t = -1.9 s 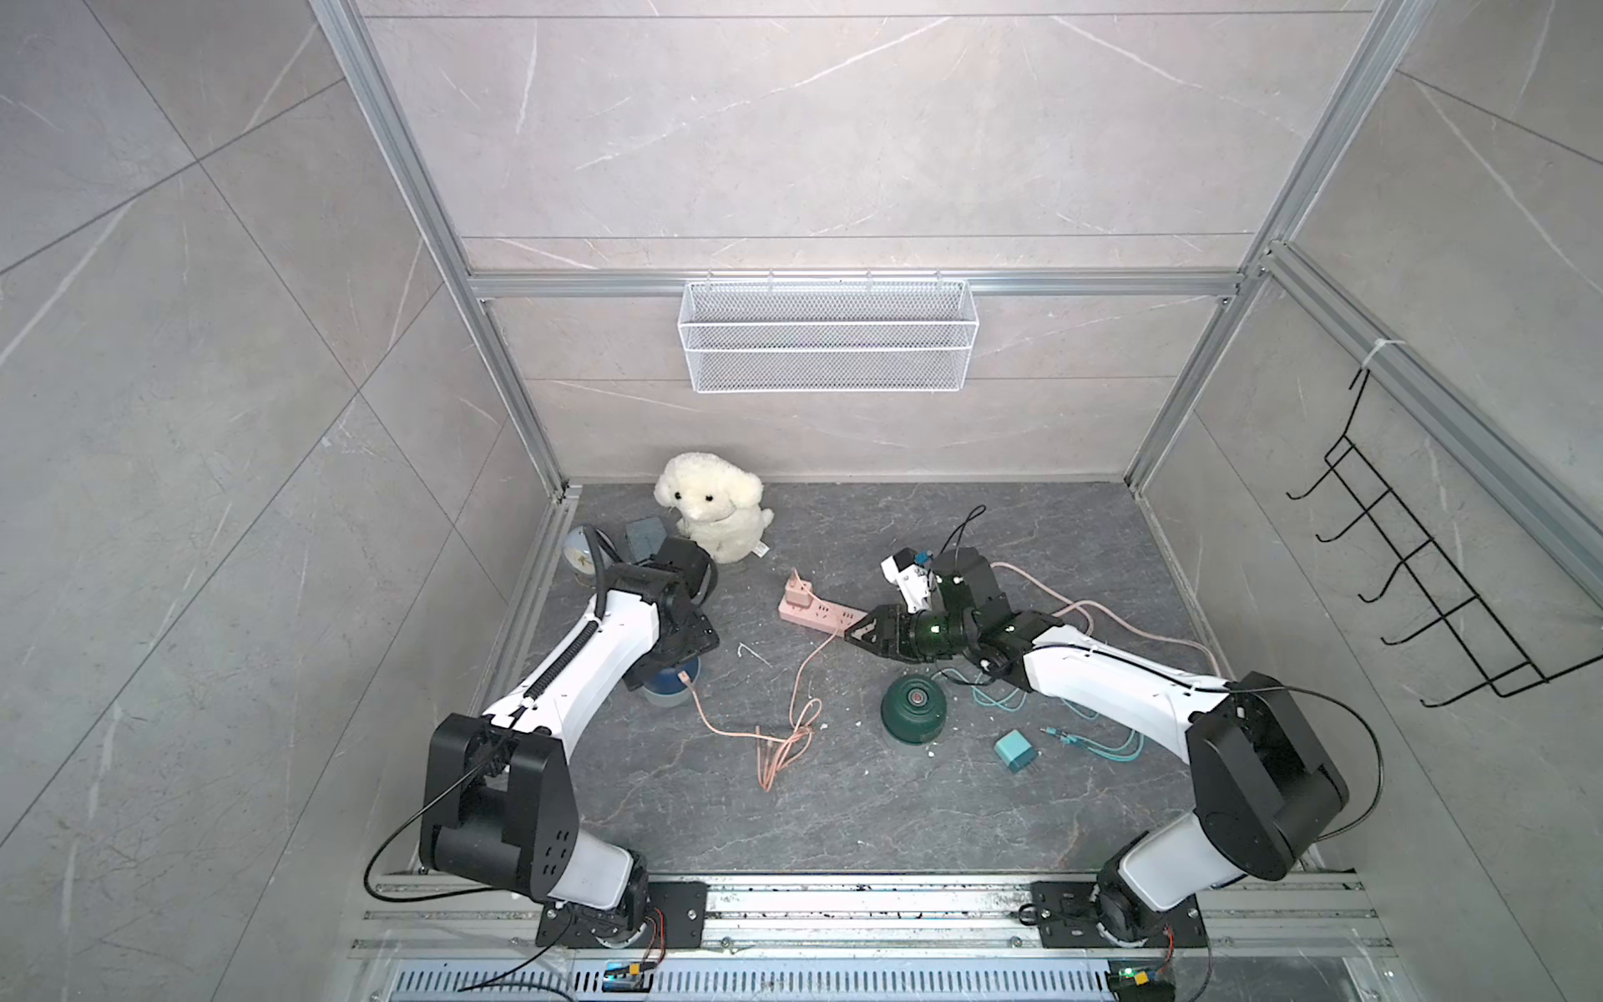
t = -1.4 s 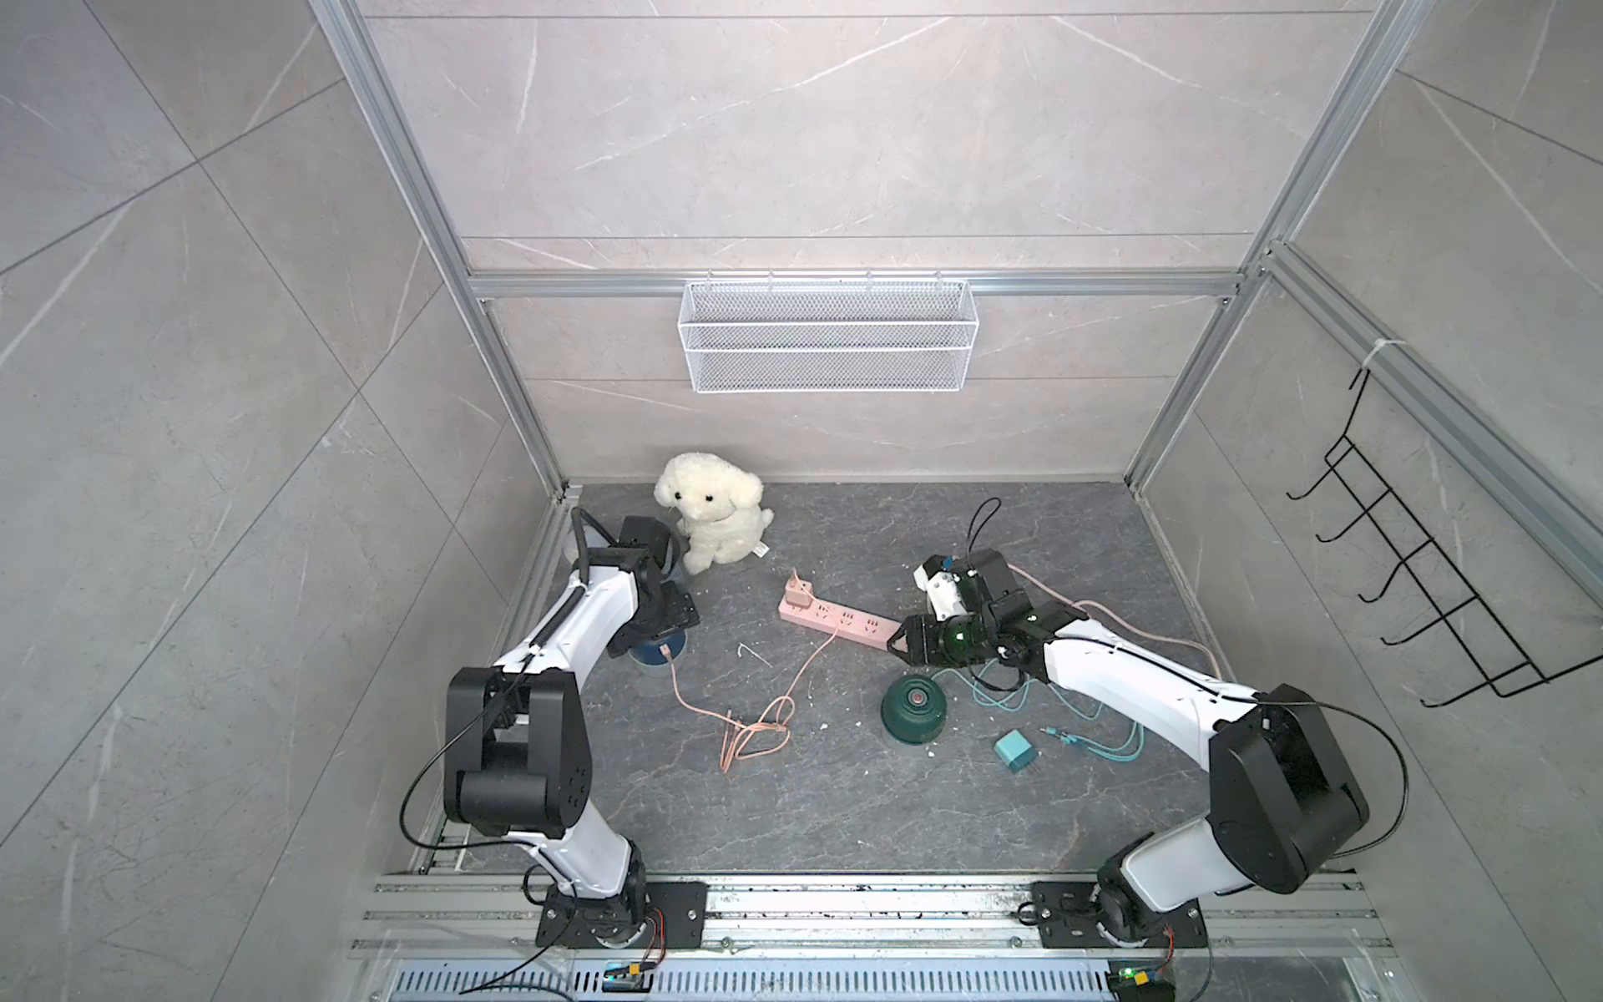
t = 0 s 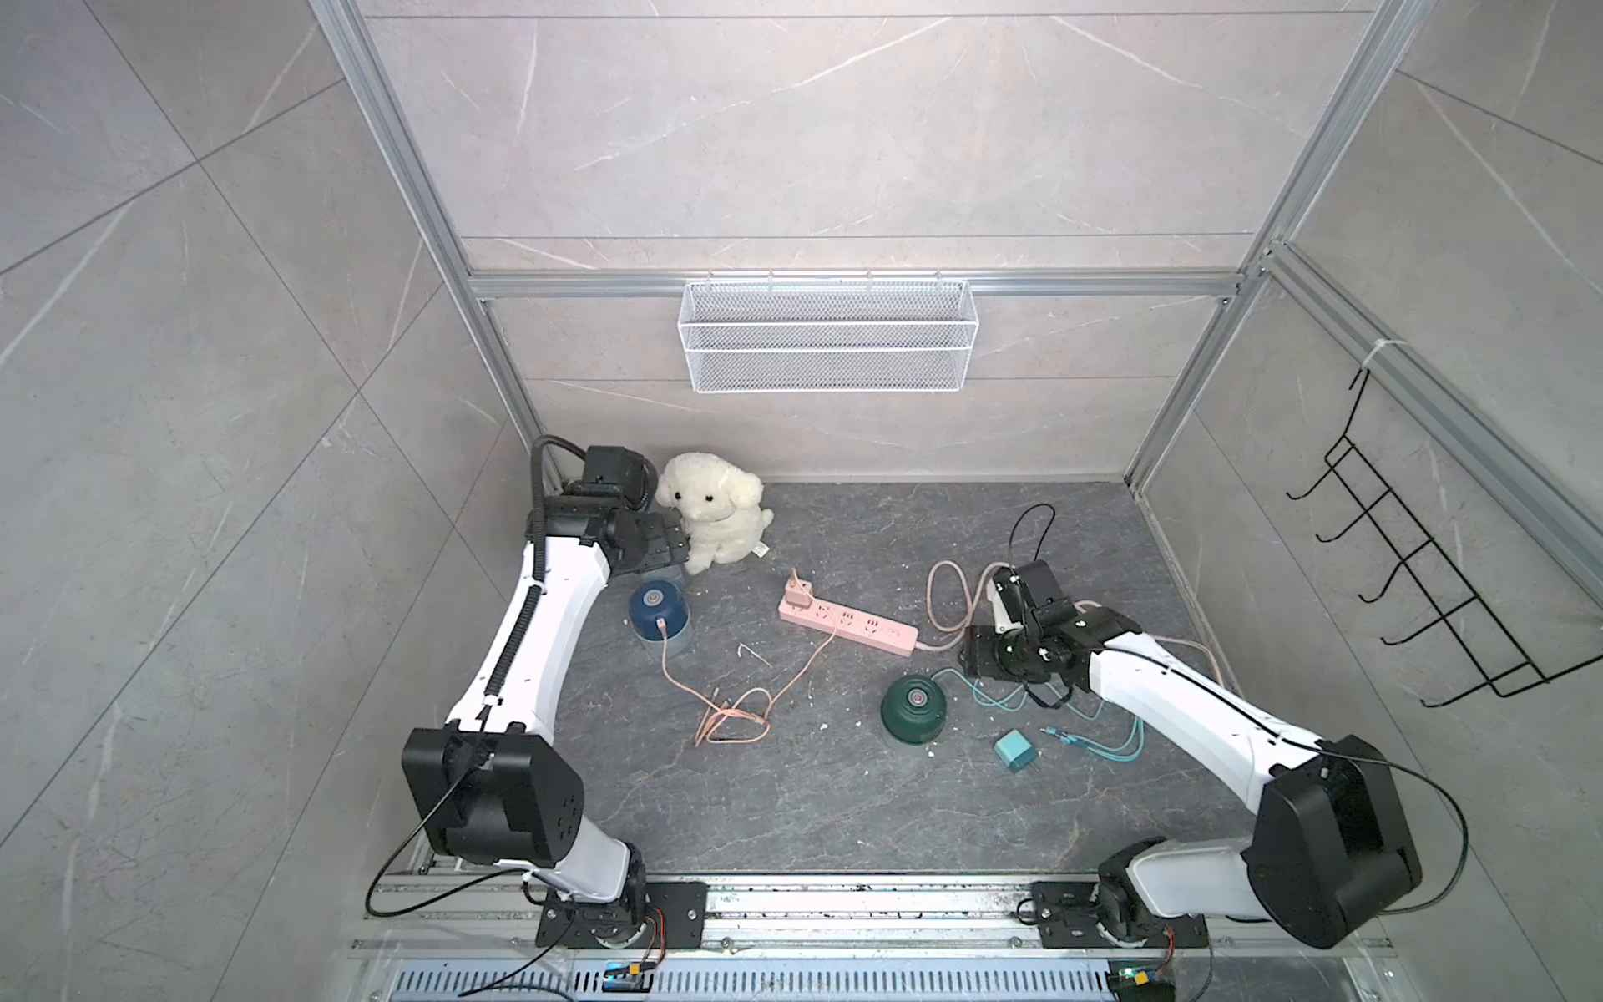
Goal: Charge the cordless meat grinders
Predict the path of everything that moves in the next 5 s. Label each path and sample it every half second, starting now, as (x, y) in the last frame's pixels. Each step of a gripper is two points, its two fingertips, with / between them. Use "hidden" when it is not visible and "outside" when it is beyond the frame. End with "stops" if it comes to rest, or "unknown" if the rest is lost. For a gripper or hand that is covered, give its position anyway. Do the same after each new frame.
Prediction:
teal power adapter: (1014, 749) (1014, 749) hidden hidden hidden (909, 636) (889, 634) (884, 631) (854, 606) (872, 601) (879, 591)
robot's left gripper: (608, 565)/(675, 548) (741, 584)/(803, 579) (752, 597)/(811, 591) (753, 602)/(812, 596) (777, 609)/(828, 601) (852, 609)/(890, 599) (874, 626)/(899, 616) (878, 626)/(889, 620) (850, 601)/(864, 599) (866, 595)/(876, 602) (874, 586)/(881, 595)
robot's right gripper: (960, 657)/(999, 661) (998, 718)/(1042, 728) (967, 753)/(1011, 761) (975, 759)/(1000, 764) (961, 699)/(987, 698) (904, 651)/(924, 636) (876, 629)/(893, 612) (869, 628)/(884, 612) (890, 621)/(914, 601) (932, 612)/(956, 604) (919, 667)/(933, 670)

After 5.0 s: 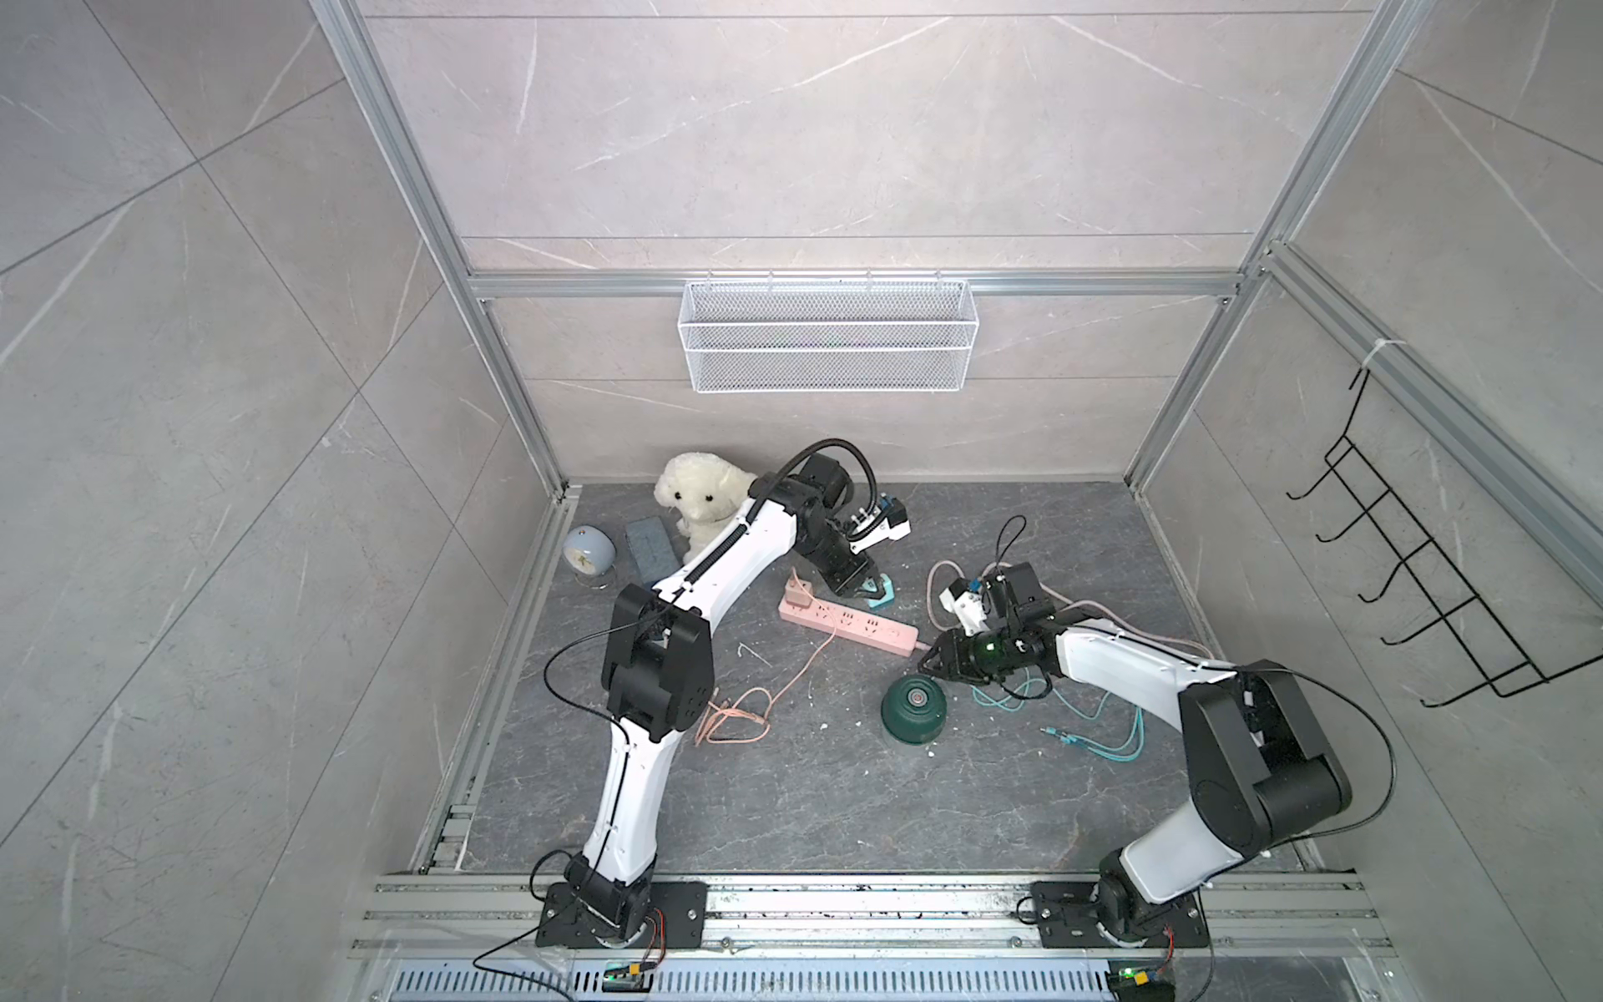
robot's left gripper: (874, 586)/(881, 595) (874, 607)/(874, 620) (872, 607)/(868, 620) (875, 606)/(871, 619) (878, 601)/(874, 614) (874, 608)/(869, 621) (875, 613)/(870, 626) (875, 605)/(871, 629) (871, 582)/(874, 618) (847, 564)/(869, 607) (845, 559)/(877, 593)
robot's right gripper: (919, 667)/(933, 670) (908, 661)/(922, 665) (911, 658)/(925, 663) (909, 658)/(921, 664) (907, 657)/(919, 663) (907, 658)/(919, 664) (908, 658)/(919, 664) (910, 645)/(927, 651) (928, 647)/(953, 651) (982, 668)/(1019, 673) (971, 688)/(1008, 692)

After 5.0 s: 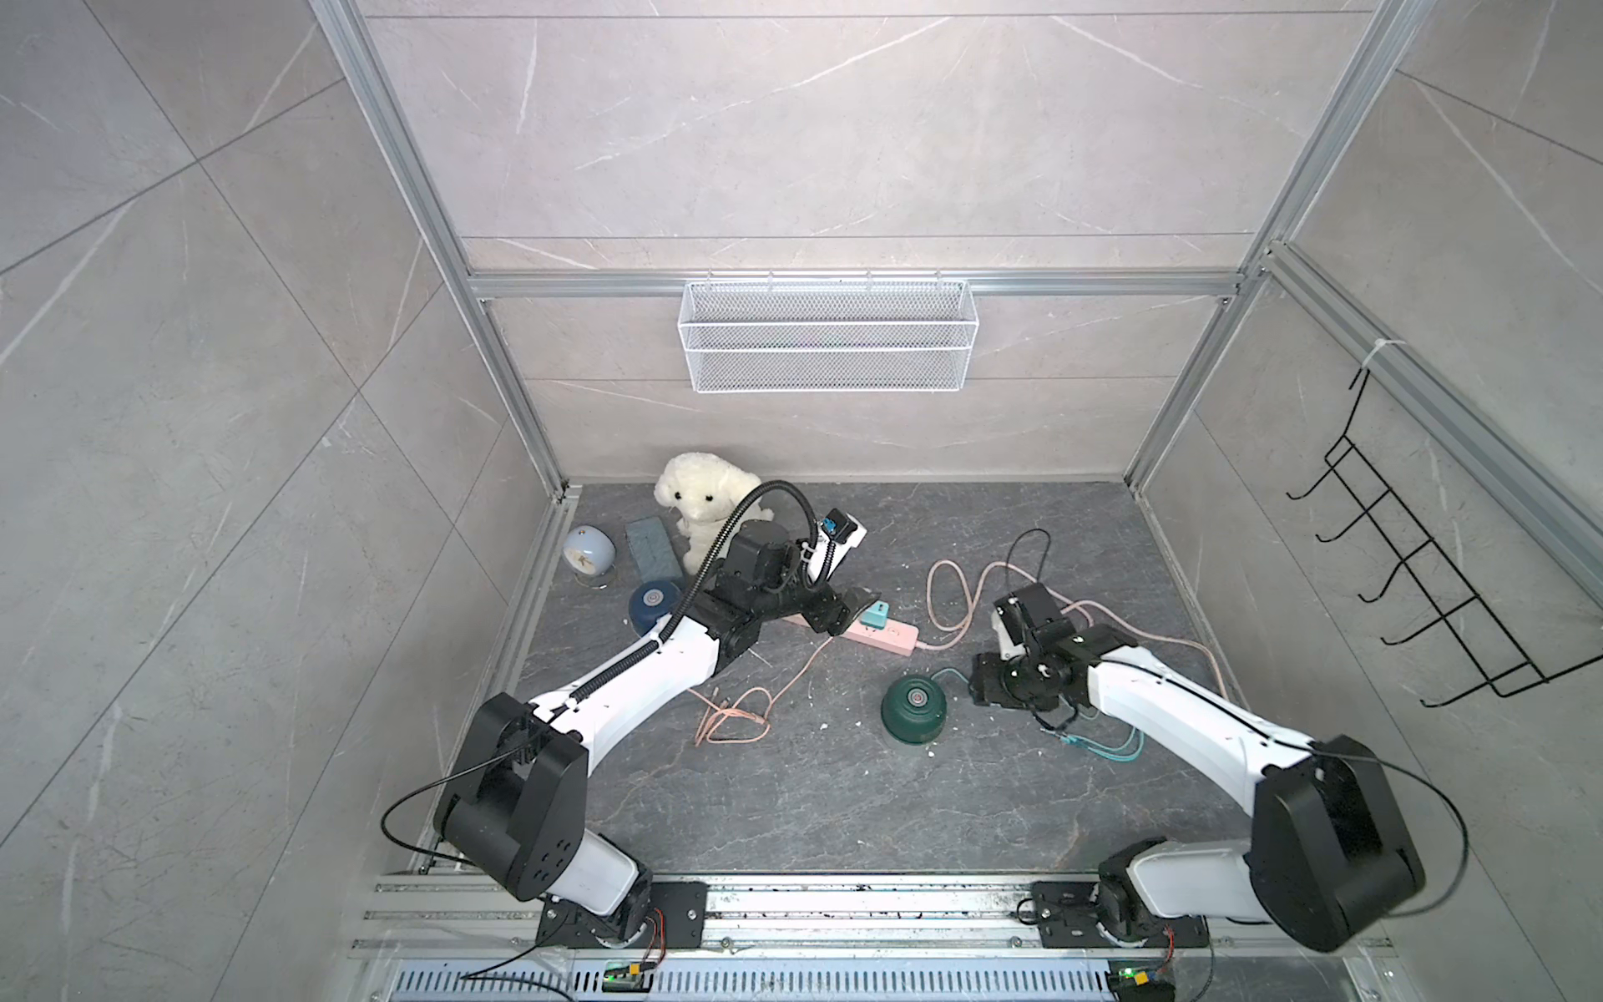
teal charging cable: (1052, 714) (1052, 714) (1058, 714) (1057, 699) (1042, 696) (1029, 699) stops
robot's left gripper: (845, 559)/(877, 593) (819, 557)/(855, 578) (819, 556)/(855, 573) (828, 537)/(865, 552) (861, 548)/(888, 563) (873, 570)/(893, 581) (889, 586)/(898, 591) (882, 581)/(890, 585) (872, 579)/(879, 587) (893, 599)/(898, 610) (893, 614)/(895, 620)
robot's right gripper: (971, 688)/(1008, 692) (937, 675)/(967, 667) (953, 673)/(956, 672) (964, 618)/(967, 617) (943, 599)/(946, 597) (927, 602)/(929, 600) stops

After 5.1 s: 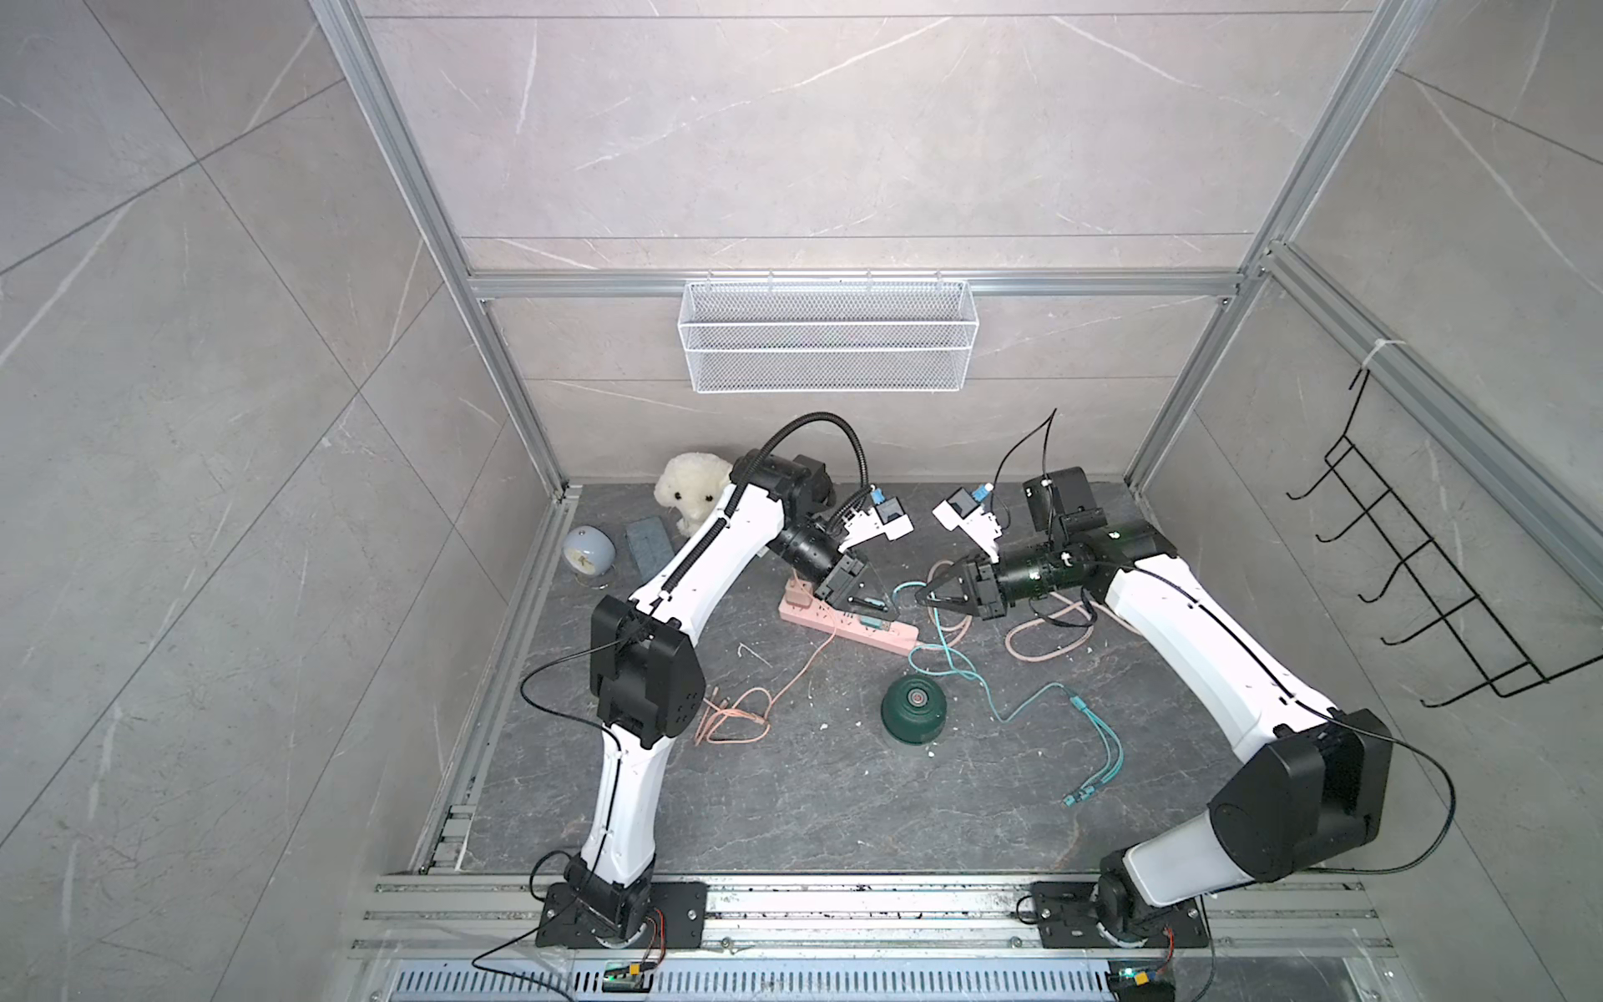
robot's left gripper: (894, 612)/(896, 617) (895, 615)/(895, 616) (876, 592)/(878, 593) (882, 585)/(886, 586) (865, 588)/(869, 589) stops
robot's right gripper: (917, 599)/(918, 597) (915, 598)/(918, 594) (931, 594)/(945, 586) (944, 597)/(958, 592) (943, 594)/(957, 590) (944, 601)/(956, 597) stops

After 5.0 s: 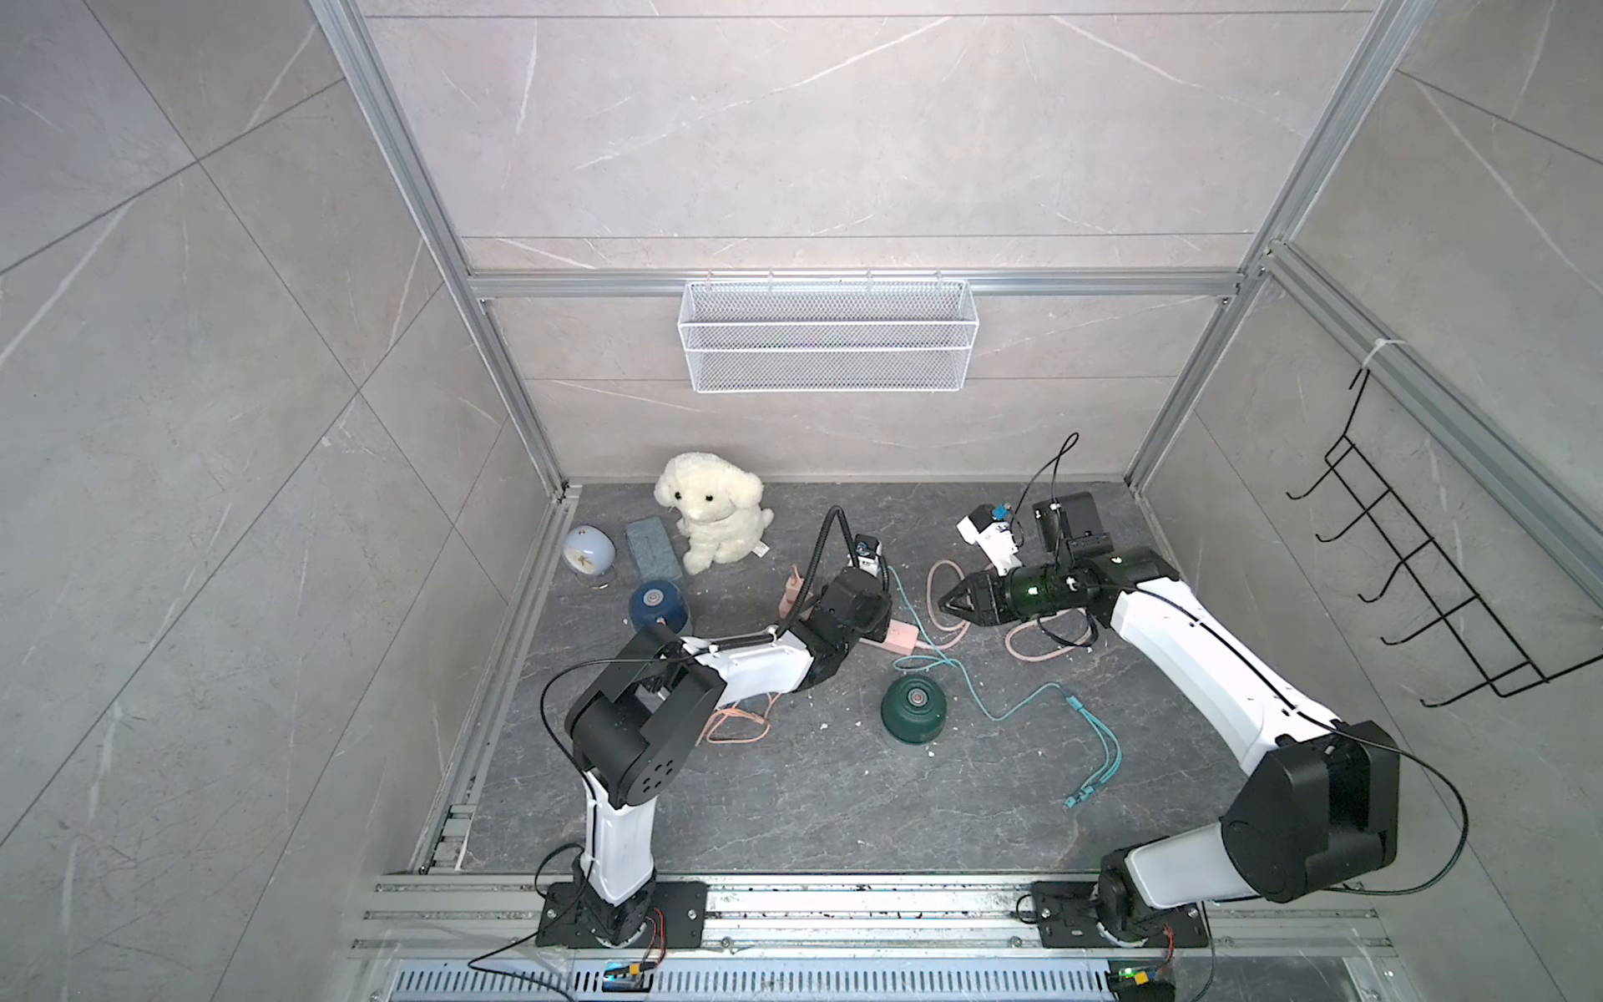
robot's left gripper: (872, 595)/(876, 596) (869, 610)/(873, 611) (845, 629)/(867, 637) (828, 629)/(859, 639) (819, 618)/(856, 629) (803, 614)/(839, 621) (799, 612)/(836, 619) (797, 611)/(834, 619) (792, 606)/(829, 614) (786, 596)/(823, 601) (784, 596)/(820, 600)
robot's right gripper: (940, 606)/(951, 603) (940, 604)/(950, 602) (941, 600)/(955, 598) (960, 615)/(981, 614) (1034, 708)/(1065, 716) (1054, 760)/(1087, 776) (1041, 768)/(1066, 781) (1050, 759)/(1087, 784) (1070, 702)/(1111, 725) (1051, 669)/(1091, 671) (1049, 702)/(1066, 700)

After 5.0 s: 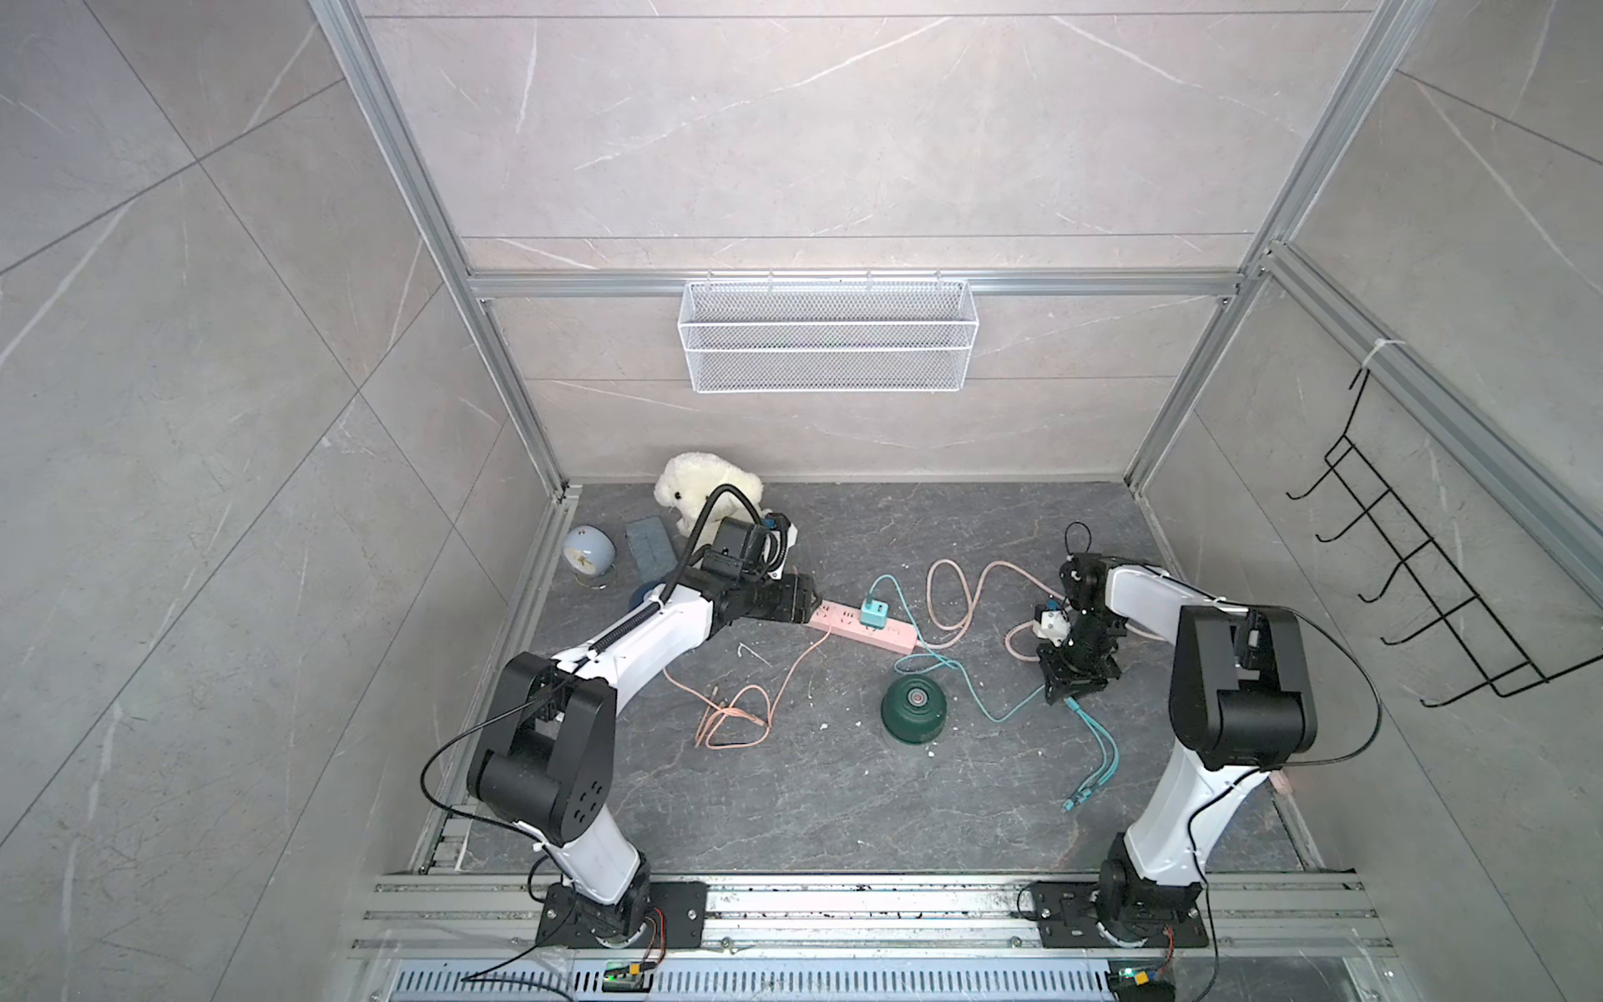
teal charging cable: (1014, 699) (977, 664) (974, 655) (971, 646) (973, 640) (978, 636) (972, 617) (961, 581) stops
robot's left gripper: (784, 596)/(820, 600) (791, 588)/(825, 593) (906, 574)/(924, 592) (978, 622)/(985, 639) (1001, 642)/(1004, 652) (1021, 670)/(1021, 671) (1005, 631)/(1006, 632) (1004, 579)/(1005, 579) (1009, 578)/(1010, 577) (1011, 576)/(1012, 575) (991, 575)/(1006, 561)
robot's right gripper: (1050, 702)/(1065, 700) (1028, 634)/(1033, 634) (1010, 586)/(1015, 586) (991, 581)/(996, 581) (995, 576)/(1000, 576) (995, 569)/(1000, 569) (1020, 580)/(1041, 579) (1014, 623)/(1036, 624) (980, 618)/(994, 618) (973, 608)/(979, 610) (974, 606)/(975, 607)

